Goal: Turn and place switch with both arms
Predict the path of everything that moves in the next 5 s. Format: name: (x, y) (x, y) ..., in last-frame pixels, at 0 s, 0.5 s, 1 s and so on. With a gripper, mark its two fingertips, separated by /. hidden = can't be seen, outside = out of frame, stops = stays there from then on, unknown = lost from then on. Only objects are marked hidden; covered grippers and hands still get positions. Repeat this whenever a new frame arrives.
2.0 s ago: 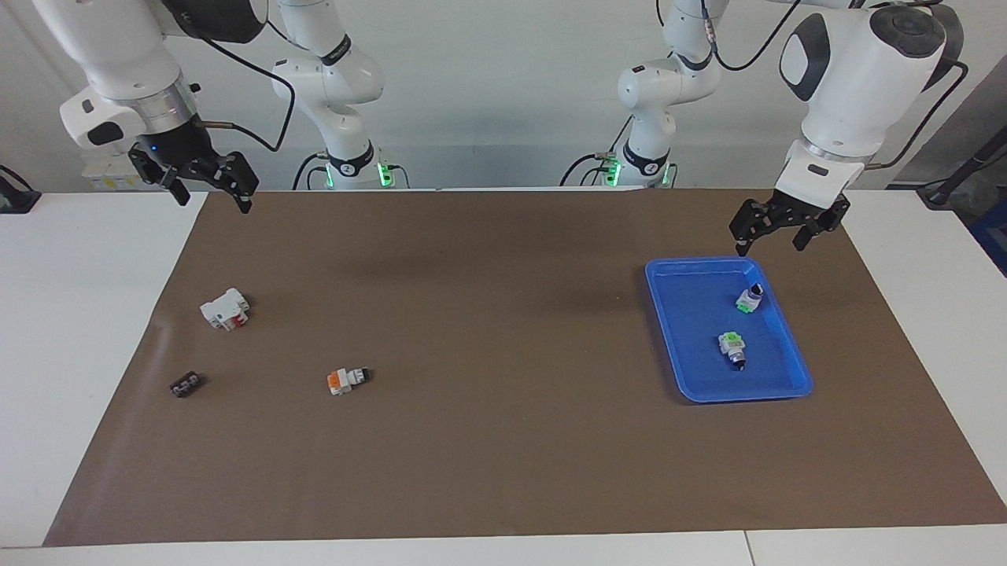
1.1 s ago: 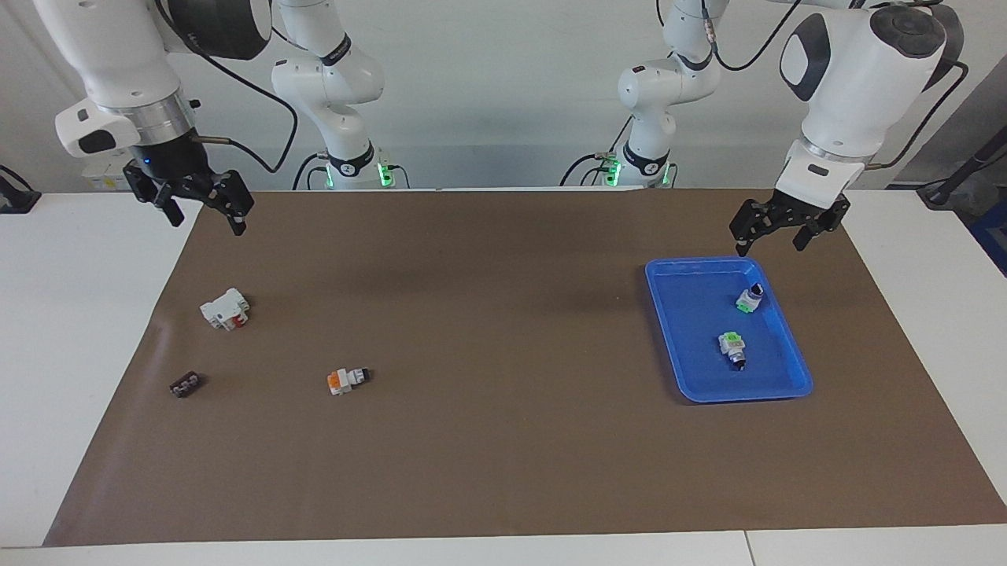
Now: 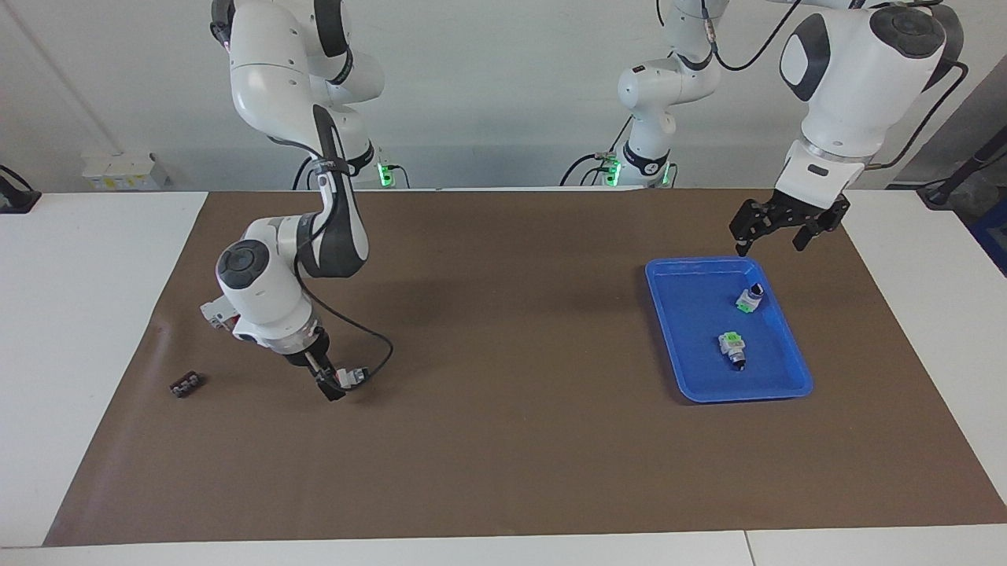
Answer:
small white rotary switch: (346, 380) (346, 380) (352, 374) (373, 332) (452, 247) (522, 224) (566, 217) (572, 217) (576, 215) stops
robot's right gripper: (324, 361)/(341, 395) (331, 360)/(346, 393) (345, 371)/(350, 386) (370, 332)/(372, 349) (454, 243)/(453, 263) (526, 222)/(523, 242) (564, 222)/(564, 238) (568, 221)/(570, 235) (572, 218)/(576, 232) stops

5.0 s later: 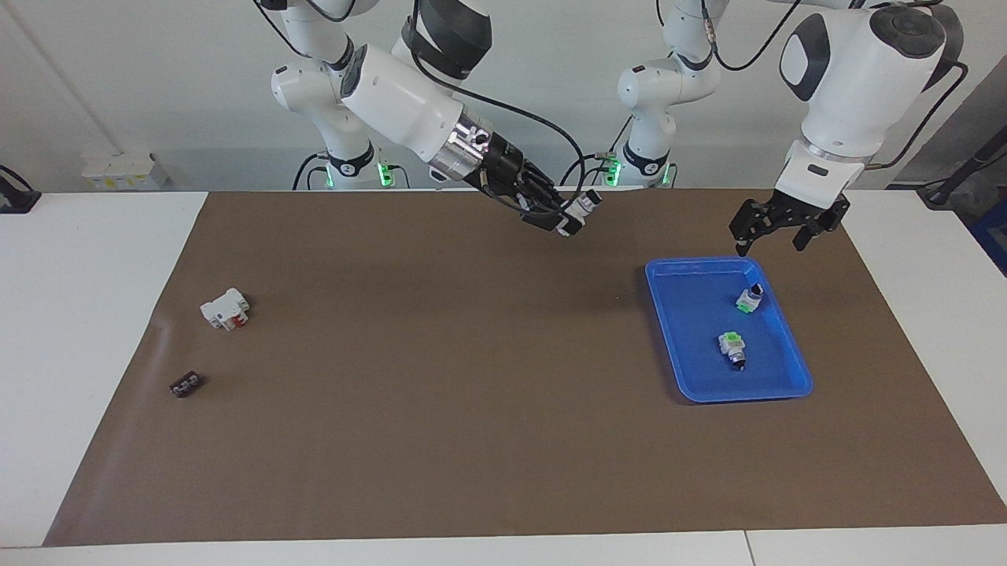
robot's left gripper: (744, 251)/(798, 246) (744, 251)/(798, 246) (743, 251)/(797, 245) (696, 235)/(746, 233) (660, 210)/(691, 219) (640, 188)/(658, 198) (654, 191)/(667, 201) (619, 185)/(634, 193) (608, 192)/(619, 192) (617, 194)/(622, 191) (607, 194)/(612, 190)

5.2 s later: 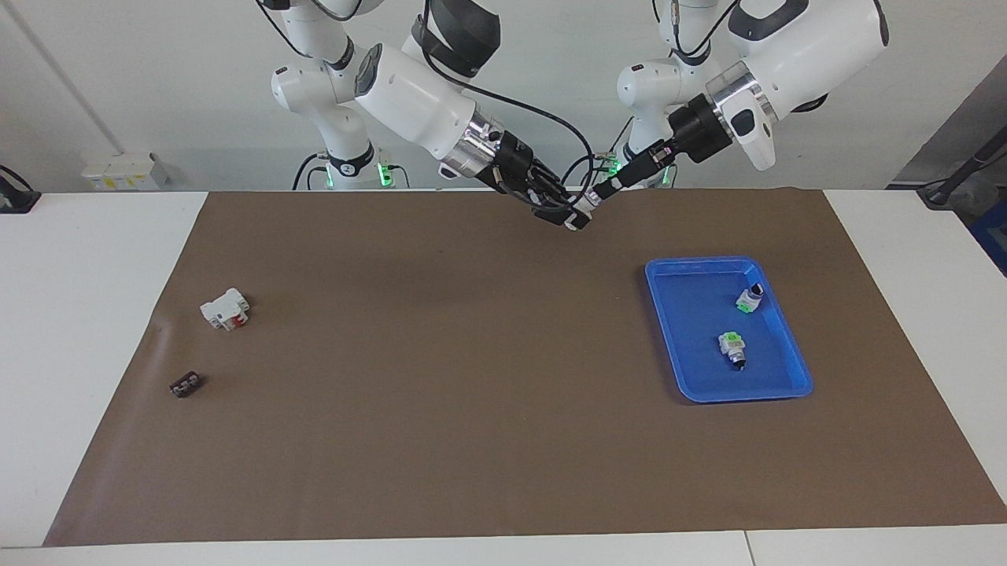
small white rotary switch: (585, 208) (584, 208) (582, 209) (580, 209) (576, 210) (572, 211) (570, 213) (570, 215) (570, 219) (573, 226) (611, 251)
robot's left gripper: (600, 194)/(605, 190) (600, 201)/(603, 198) (601, 201)/(602, 200) (600, 201)/(601, 199) (595, 200)/(595, 198) (592, 201)/(590, 197) (589, 201)/(586, 196) (588, 201)/(584, 195) (589, 203)/(584, 199) (592, 210)/(587, 206) (620, 242)/(615, 238)

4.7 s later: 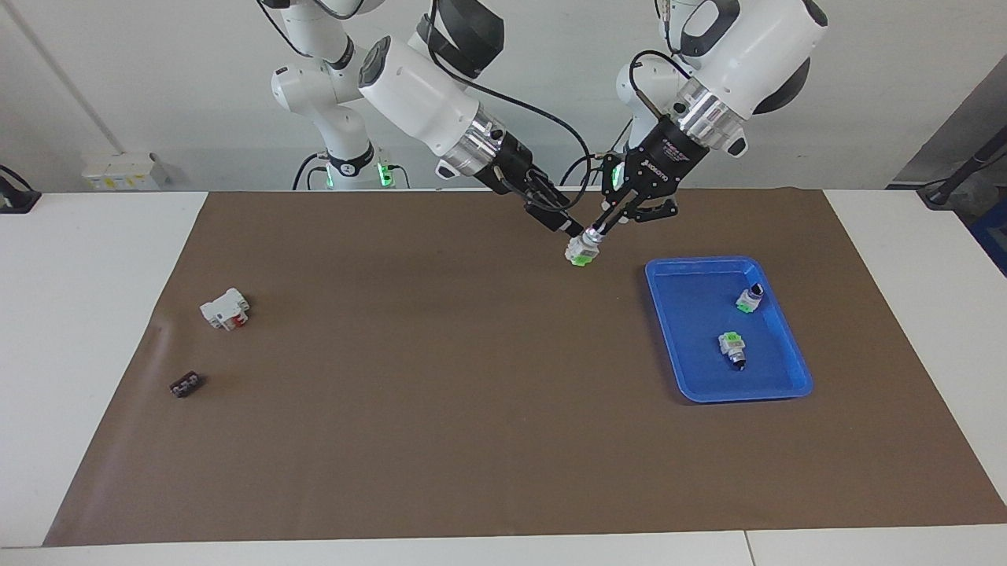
small white rotary switch: (585, 245) (635, 257) (676, 264) (696, 267) (703, 290) (707, 317) stops
robot's left gripper: (605, 229)/(600, 225) (643, 248)/(638, 245) (697, 248)/(693, 244) (715, 257)/(713, 253) (723, 271)/(724, 260) (708, 254)/(719, 241) (642, 229)/(660, 223) (662, 211)/(681, 210) (795, 228)/(813, 227) (786, 233)/(804, 233) (799, 241)/(836, 237)
robot's right gripper: (567, 207)/(579, 231) (544, 209)/(572, 225) (468, 252)/(507, 261) (330, 283)/(380, 289) (229, 230)/(285, 235) (183, 193)/(240, 197) (189, 193)/(245, 199) (195, 192)/(253, 199) stops

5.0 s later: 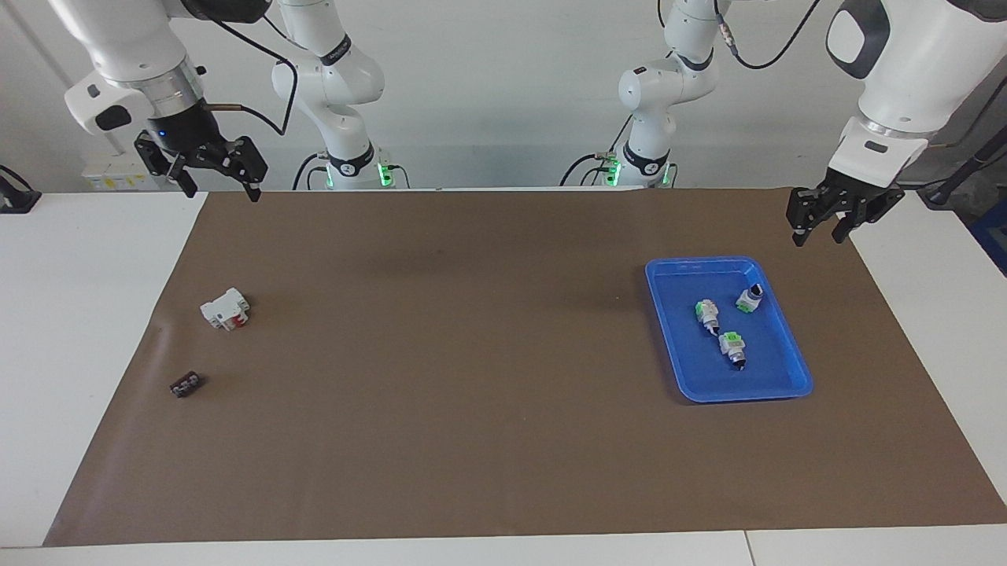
robot's left gripper: (802, 240)/(840, 237) (825, 238)/(862, 234) (829, 240)/(864, 235) (813, 239)/(870, 233) (820, 232)/(877, 226) stops

